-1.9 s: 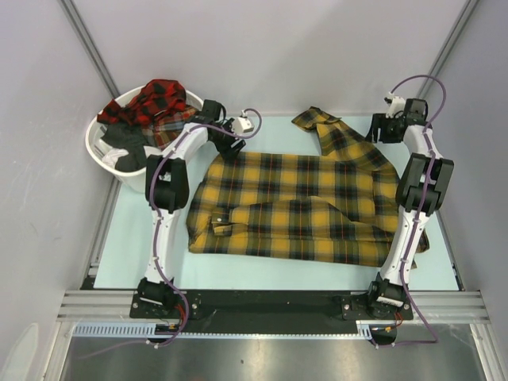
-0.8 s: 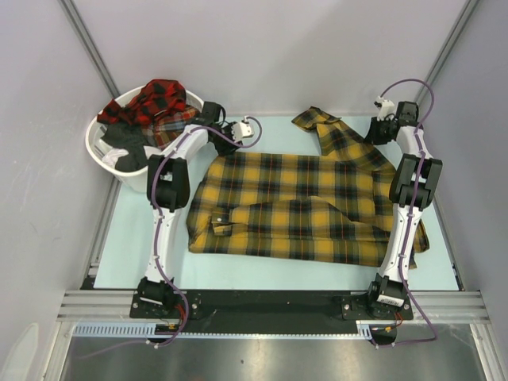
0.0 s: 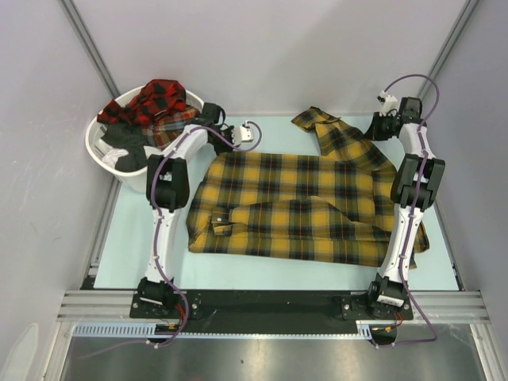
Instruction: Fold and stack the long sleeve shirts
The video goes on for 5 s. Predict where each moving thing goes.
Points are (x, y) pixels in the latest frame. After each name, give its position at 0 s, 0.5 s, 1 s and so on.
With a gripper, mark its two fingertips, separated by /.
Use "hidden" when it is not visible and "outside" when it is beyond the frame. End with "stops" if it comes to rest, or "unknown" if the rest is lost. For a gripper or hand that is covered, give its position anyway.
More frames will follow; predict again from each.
yellow plaid long sleeve shirt: (305, 202) (305, 202) (305, 202) (305, 201) (308, 202) (310, 210) (311, 218) stops
robot's left gripper: (232, 151)/(232, 151) (230, 140)/(231, 146) (225, 151)/(226, 156) (226, 154)/(226, 154) (221, 152)/(221, 152) (211, 173)/(211, 173) (210, 194)/(210, 194) (211, 210)/(211, 210) (214, 174)/(217, 196) (218, 161)/(225, 184) (218, 139)/(230, 164)
robot's right gripper: (364, 137)/(364, 137) (367, 132)/(367, 132) (365, 133)/(365, 133) (366, 134)/(366, 134) (383, 125)/(383, 125) (393, 150)/(393, 150) (396, 179)/(396, 179) (385, 210)/(385, 210) (389, 198)/(408, 194) (391, 176)/(409, 172) (385, 170)/(385, 170)

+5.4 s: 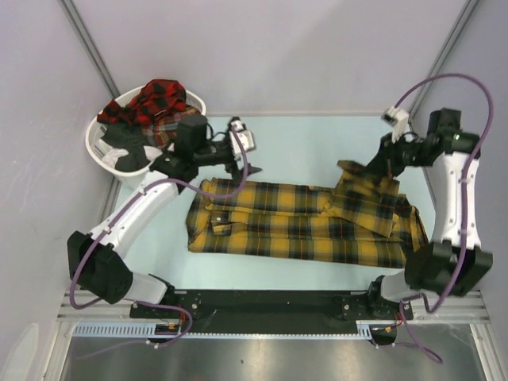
robot's left gripper: (254, 139)/(262, 168) (332, 188)/(327, 222) (325, 225)/(325, 225) (305, 251)/(305, 251) (302, 269)/(302, 269) (318, 269)/(318, 269) (276, 215)/(284, 221) (302, 240)/(304, 266) (303, 249)/(303, 258) (306, 234)/(306, 234) (300, 246)/(300, 246)
robot's right gripper: (364, 170)/(364, 170) (334, 206)/(334, 206) (335, 216)/(351, 199) (385, 201)/(393, 199) (382, 197)/(386, 198) (392, 211)/(396, 212) (381, 200)/(390, 198) (367, 212)/(374, 211) (369, 213)/(377, 212) (368, 213)/(375, 212) (355, 218)/(361, 217)

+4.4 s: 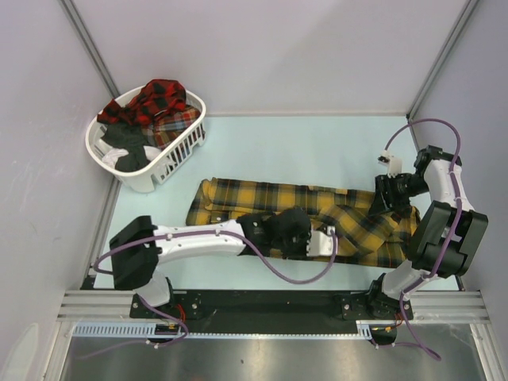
robot's left gripper: (305, 246)/(305, 246) (302, 242)/(302, 242) (295, 242)/(295, 247) (292, 246)/(292, 246) (273, 202)/(273, 202) (239, 202)/(239, 202) (225, 201)/(225, 201) (213, 208)/(222, 209) (241, 207)/(249, 214) (234, 200)/(243, 208) (234, 171)/(242, 185)
robot's right gripper: (369, 213)/(377, 212) (361, 215)/(367, 214) (350, 225)/(355, 224) (352, 226)/(358, 225) (352, 217)/(359, 216) (349, 216)/(356, 214) (359, 209)/(366, 207) (366, 206)/(373, 204) (346, 230)/(351, 227) (358, 213)/(366, 212) (383, 192)/(392, 188)

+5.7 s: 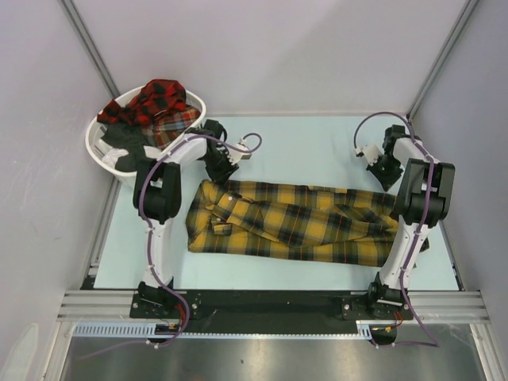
yellow plaid long sleeve shirt: (306, 223) (306, 224) (306, 224) (304, 222) (294, 209) (287, 202) (287, 202) (284, 205) (282, 208) stops
robot's left gripper: (221, 181)/(224, 186) (216, 181)/(221, 192) (219, 175)/(225, 188) (221, 185)/(224, 194) (212, 197)/(212, 197) (206, 200)/(212, 207) (211, 188)/(218, 196) (213, 214)/(213, 214) (206, 222)/(212, 225) (226, 213)/(231, 215) (239, 240)/(239, 240)
robot's right gripper: (386, 190)/(386, 190) (391, 179)/(403, 168) (378, 194)/(384, 183) (381, 194)/(381, 194) (362, 160)/(362, 160) (328, 133)/(338, 118) (386, 118)/(407, 113) (382, 177)/(396, 184) (362, 178)/(368, 184) (353, 168)/(353, 168) (333, 149)/(333, 149)

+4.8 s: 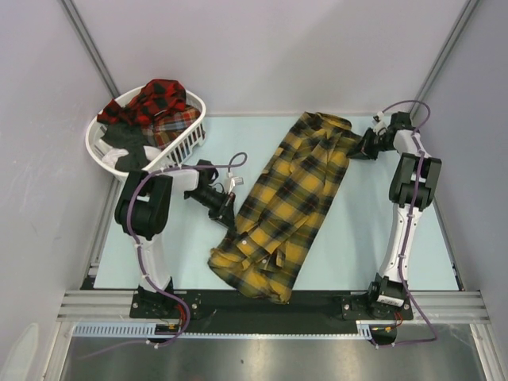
robot's left gripper: (236, 230)/(236, 230) (246, 255)/(246, 255) (239, 243)/(244, 242) (237, 207)/(246, 210) (242, 211)/(240, 239) (248, 248)/(236, 274) (254, 271)/(239, 291) (252, 282)/(239, 297) (242, 294)/(241, 294) (251, 283)/(251, 283) (255, 274)/(250, 282)
robot's right gripper: (347, 157)/(347, 157) (322, 146)/(322, 146) (316, 137)/(322, 141) (336, 159)/(347, 164) (339, 209)/(343, 187) (330, 257)/(326, 229) (337, 285)/(325, 267) (328, 292)/(319, 282) (318, 290)/(318, 290) (315, 273)/(315, 273) (316, 269)/(316, 269)

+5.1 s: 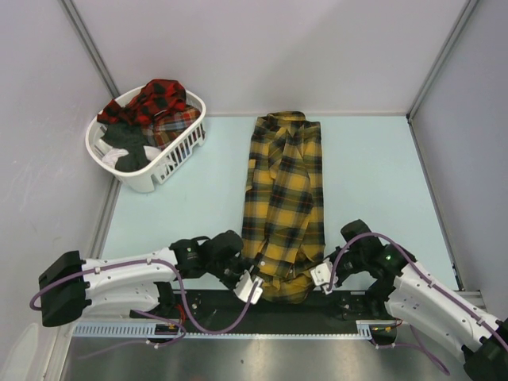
yellow plaid long sleeve shirt: (284, 208) (284, 209) (284, 209) (284, 203) (286, 180) (286, 171) stops
robot's left gripper: (256, 272)/(249, 285) (251, 272)/(237, 290) (247, 281)/(246, 282) (250, 273)/(250, 273) (263, 196)/(263, 196) (258, 177)/(258, 177) (239, 156)/(251, 170) (273, 205)/(281, 207) (259, 215)/(267, 207) (268, 198)/(276, 195) (269, 167)/(280, 163)
robot's right gripper: (316, 269)/(316, 269) (316, 270)/(316, 270) (315, 269)/(315, 269) (317, 268)/(317, 268) (318, 197)/(318, 197) (316, 176)/(316, 176) (326, 150)/(339, 132) (289, 197)/(297, 200) (299, 201)/(303, 212) (298, 185)/(304, 192) (289, 181)/(296, 189)

